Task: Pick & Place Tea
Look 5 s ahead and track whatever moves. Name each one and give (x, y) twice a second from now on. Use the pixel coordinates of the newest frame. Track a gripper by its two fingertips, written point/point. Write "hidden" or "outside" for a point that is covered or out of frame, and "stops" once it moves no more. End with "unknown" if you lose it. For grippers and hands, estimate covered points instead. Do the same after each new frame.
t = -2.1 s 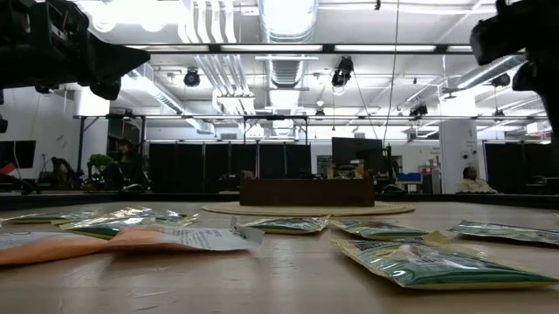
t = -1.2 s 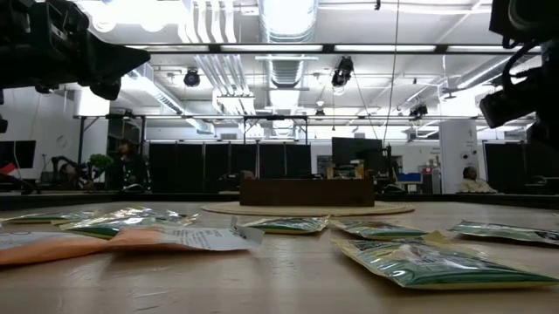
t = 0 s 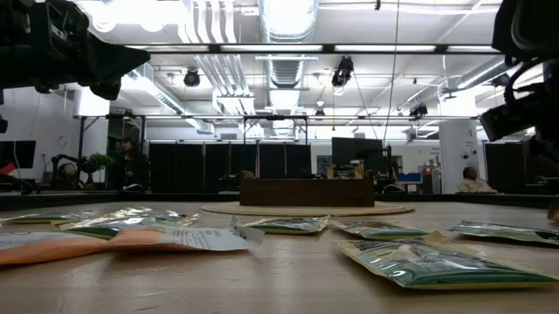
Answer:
orange tea packet: (557, 213) (505, 144) (392, 113) (361, 124) (341, 141) (346, 162) (347, 166) (347, 166) (347, 175) stops
robot's right gripper: outside (495, 146)/(495, 146) (388, 112)/(388, 112) (350, 115)/(350, 115) (340, 137)/(340, 137) (343, 150)/(343, 150) (345, 153)/(345, 153) (345, 155)/(345, 155) (346, 158)/(346, 153) (350, 153)/(349, 147) (374, 126)/(372, 123)

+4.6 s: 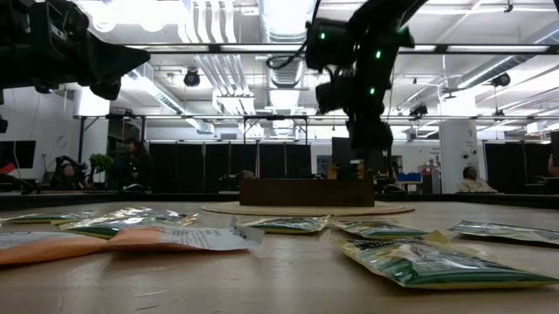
robot's right gripper: (352, 148)/(351, 142) (386, 123)/(383, 122) (481, 95)/(459, 105) outside/(516, 129) outside outside outside/(556, 174) outside/(542, 182) outside/(553, 231) outside outside

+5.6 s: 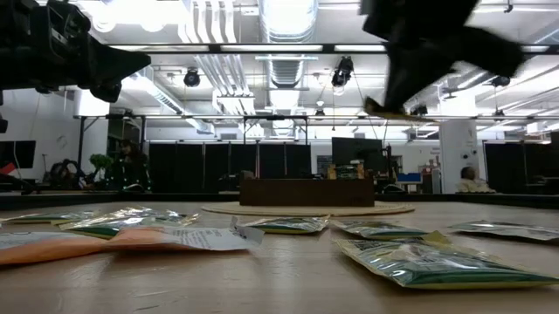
yellow-edged tea packet: (395, 112) (370, 128) (346, 143) (342, 162) (344, 171) stops
robot's right gripper: (386, 112)/(386, 111) (348, 114)/(348, 114) (337, 135)/(337, 135) (340, 153)/(340, 153) (344, 155)/(344, 155) (344, 156)/(344, 156) (347, 162)/(347, 157) (347, 164)/(346, 156) (348, 169)/(346, 159) (348, 156)/(347, 143) (350, 166)/(349, 152)

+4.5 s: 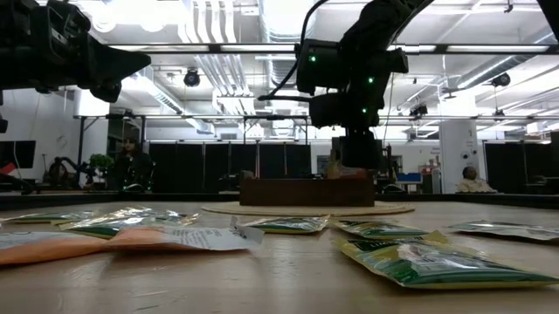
robot's right gripper: (348, 156)/(347, 143) (350, 166)/(349, 152) (349, 154)/(347, 137) (407, 122)/(398, 112) outside/(504, 115) outside outside outside outside outside outside

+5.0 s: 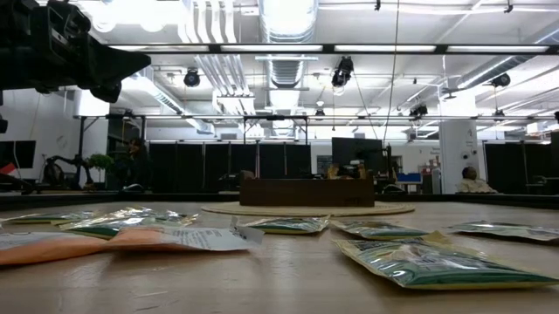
orange tea packet: hidden hidden (496, 109) (419, 112) (358, 121) (351, 141) (345, 159) (347, 166) (348, 174) stops
robot's right gripper: outside outside (527, 111)/(527, 111) (386, 100)/(386, 100) (350, 113)/(350, 113) (337, 128)/(337, 128) (341, 146)/(341, 145) (344, 155)/(344, 155) (347, 162)/(346, 159) (347, 158)/(346, 149) (346, 141)/(346, 132)

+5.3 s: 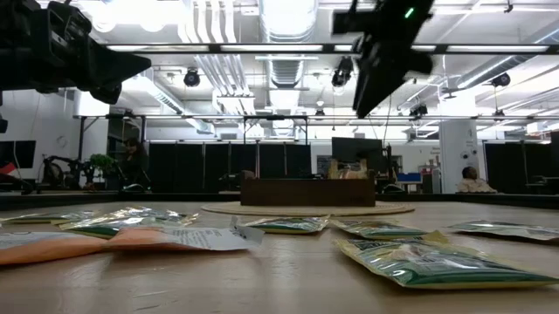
robot's right gripper: (358, 116)/(355, 110) (513, 113)/(470, 116) outside/(520, 130) outside/(532, 132) outside outside (557, 142)/outside (475, 31)/(532, 46) outside outside outside

